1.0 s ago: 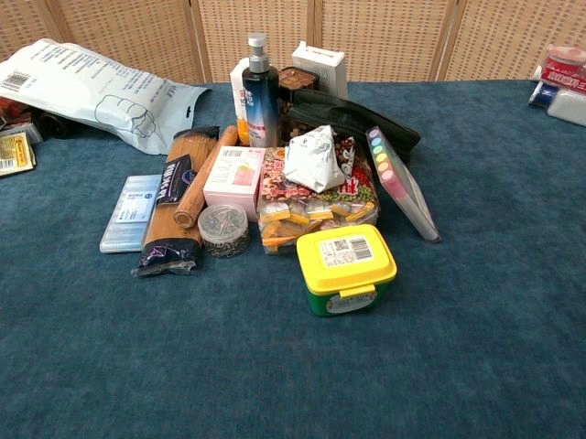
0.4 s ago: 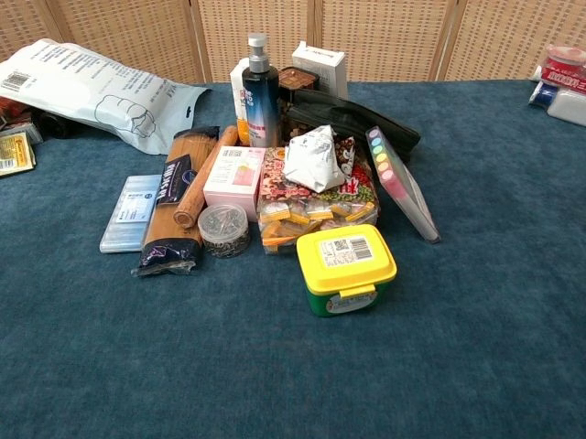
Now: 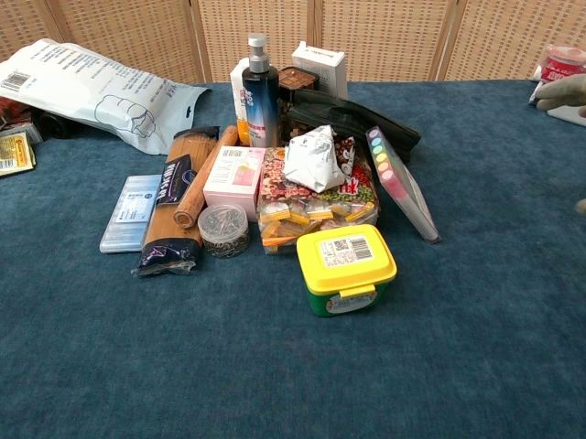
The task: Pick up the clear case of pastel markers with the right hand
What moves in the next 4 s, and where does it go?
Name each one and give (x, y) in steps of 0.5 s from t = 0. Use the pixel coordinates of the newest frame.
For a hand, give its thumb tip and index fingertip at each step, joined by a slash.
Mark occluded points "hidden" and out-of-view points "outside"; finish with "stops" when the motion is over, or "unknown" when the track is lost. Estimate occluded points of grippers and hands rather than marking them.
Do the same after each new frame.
clear case of pastel markers: (403, 184) (403, 184) (403, 184) (403, 184) (403, 184) (402, 180) (419, 166) (449, 84) (434, 13)
five-fingered robot hand: (576, 208)/(536, 94) (501, 210)/(476, 119) (457, 216)/(438, 133) (429, 213)/(413, 132) (405, 213)/(396, 132) (394, 205)/(387, 136) (409, 188)/(398, 128) (439, 106)/(423, 34) outside

